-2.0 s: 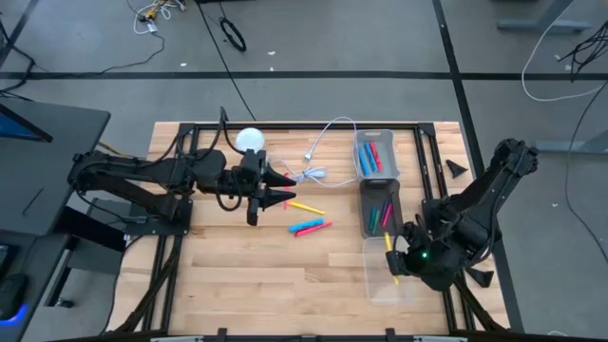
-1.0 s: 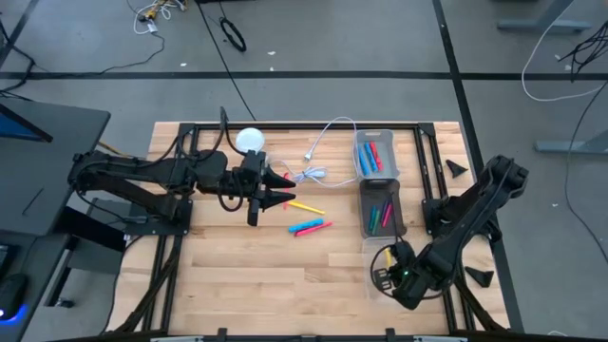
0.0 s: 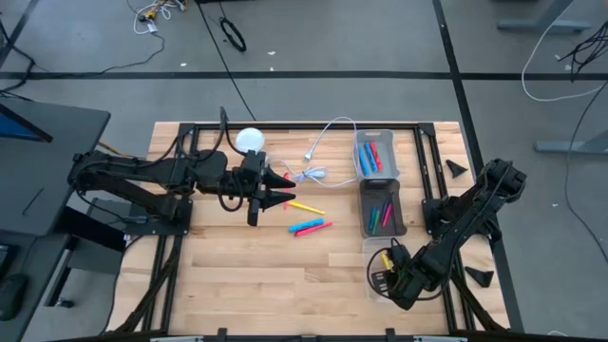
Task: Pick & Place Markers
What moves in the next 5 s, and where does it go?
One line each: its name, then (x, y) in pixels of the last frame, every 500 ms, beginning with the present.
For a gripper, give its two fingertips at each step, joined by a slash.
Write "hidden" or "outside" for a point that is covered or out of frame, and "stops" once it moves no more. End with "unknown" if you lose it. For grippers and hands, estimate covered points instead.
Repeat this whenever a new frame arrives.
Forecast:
robot's left gripper: (296, 186)/(296, 197) (296, 186)/(296, 197) (296, 186)/(296, 196) (296, 186)/(296, 195) (294, 178)/(296, 183) (278, 166)/(282, 167) (275, 168)/(282, 168) (271, 175)/(280, 176) (273, 181)/(284, 183) (278, 186)/(289, 187) (279, 192)/(290, 192)
robot's right gripper: (387, 283)/(395, 281) (388, 273)/(394, 271) (370, 244)/(374, 241) (339, 223)/(340, 216) (330, 201)/(330, 195) (327, 208)/(327, 201) (327, 212)/(326, 205) (329, 219)/(327, 211) stops

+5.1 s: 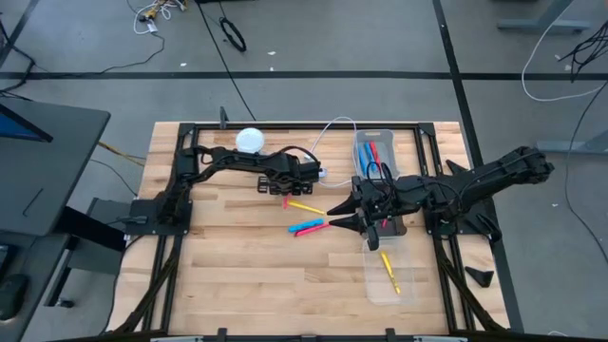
pink pen: (286, 191) (288, 191) (289, 185) (294, 177) (302, 176) (308, 176) (306, 176) (306, 179) (305, 183) stops
robot's left gripper: (280, 192)/(290, 192) (285, 193)/(287, 193) (282, 189)/(283, 189) (292, 179)/(293, 180) (301, 177)/(302, 179) (308, 174)/(309, 176) (307, 178)/(307, 180) (307, 176)/(307, 179) (306, 189)/(306, 192) stops
robot's right gripper: (329, 222)/(327, 214) (329, 222)/(327, 214) (329, 222)/(327, 214) (330, 219)/(327, 211) (330, 218)/(328, 210) (330, 218)/(328, 210) (328, 200)/(327, 192) (307, 198)/(307, 186) (300, 199)/(300, 186) stops

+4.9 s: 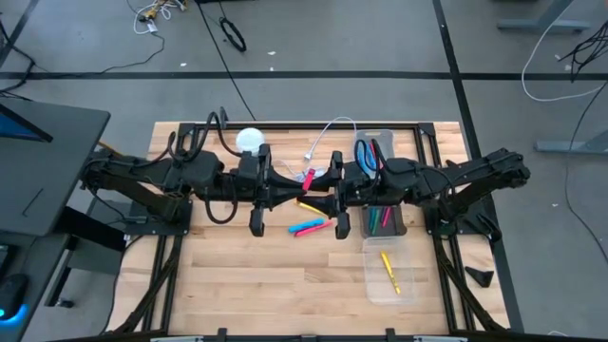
pink pen: (306, 186) (309, 179) (324, 180) (346, 204) (369, 239) (404, 258) (409, 260) (395, 268) (393, 270) (389, 271) (384, 274)
robot's left gripper: (306, 189)/(306, 191) (307, 180)/(307, 190) (299, 178)/(300, 189) (297, 179)/(298, 190) stops
robot's right gripper: (297, 196)/(297, 186) (297, 193)/(297, 192) (318, 189)/(318, 188) (341, 215)/(341, 215) (370, 255)/(370, 255) (406, 271)/(406, 270) (410, 273)/(411, 272) (394, 285)/(394, 285) (396, 283)/(396, 283) (390, 282)/(390, 282) (384, 286)/(391, 284)

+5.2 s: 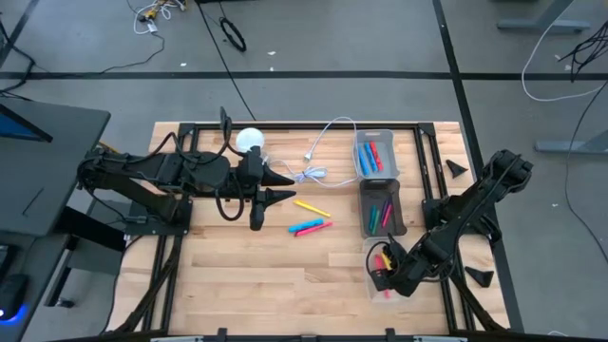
robot's left gripper: (295, 183)/(296, 193) (295, 183)/(296, 193) (295, 182)/(296, 191) (296, 180)/(297, 190) (293, 164)/(298, 171) (299, 166)/(308, 170) (311, 184)/(321, 185) (315, 199)/(325, 200) (321, 203)/(330, 205) (319, 209)/(328, 211) (320, 219)/(328, 221)
robot's right gripper: (382, 286)/(390, 284) (368, 257)/(373, 254) (338, 211)/(337, 206) (331, 190)/(329, 182) (329, 194)/(326, 185) (359, 176)/(354, 166) (370, 169)/(364, 158) (369, 169)/(363, 159) (365, 172)/(359, 162) stops

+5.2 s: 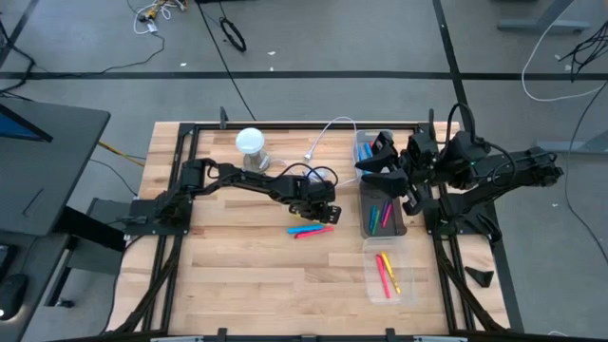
yellow pen: (310, 218) (311, 219) (312, 219) (312, 219) (310, 221) (303, 204) (297, 191) (291, 177) (289, 188) (288, 193) (288, 194)
robot's left gripper: (319, 221)/(328, 223) (311, 215)/(316, 223) (309, 212)/(307, 222) (313, 215)/(309, 225) (308, 221)/(307, 222) (302, 208)/(302, 210) (294, 182)/(293, 184) (285, 171)/(284, 172) (291, 189)/(290, 190) (291, 194)/(290, 194) (291, 195)/(290, 196)
robot's right gripper: (362, 175)/(356, 165) (357, 179)/(352, 170) (359, 180)/(353, 171) (350, 187)/(346, 178) (352, 184)/(346, 176) (352, 184)/(346, 176) (355, 195)/(347, 192) (322, 197)/(321, 199) (302, 204)/(303, 207) (295, 213)/(295, 216) (295, 214)/(295, 215)

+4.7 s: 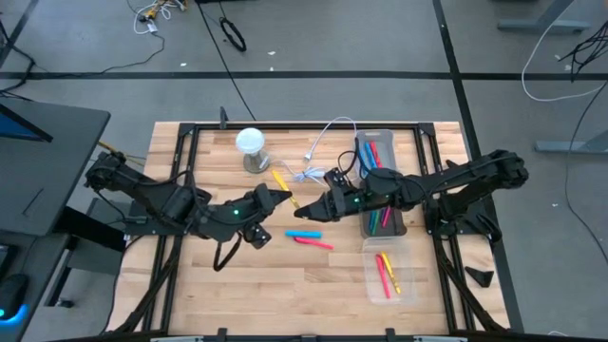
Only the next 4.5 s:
yellow pen: (288, 194) (289, 194) (329, 180) (359, 197) (371, 229) (382, 261) (386, 273) (376, 278) (371, 278) hidden
robot's left gripper: (291, 194)/(290, 194) (291, 197)/(291, 198) (274, 171)/(280, 184) (272, 162)/(280, 175) (271, 154)/(280, 166) (271, 148)/(279, 161) (273, 173)/(278, 187) (274, 192)/(275, 206) (260, 191)/(260, 205) (243, 192)/(242, 205)
robot's right gripper: (295, 213)/(295, 215) (295, 214)/(295, 214) (330, 198)/(330, 198) (361, 209)/(361, 209) (382, 245)/(382, 245) (392, 274)/(393, 274) (389, 284)/(391, 284) (379, 283)/(381, 283) (373, 284)/(380, 283) (349, 294)/(361, 291)

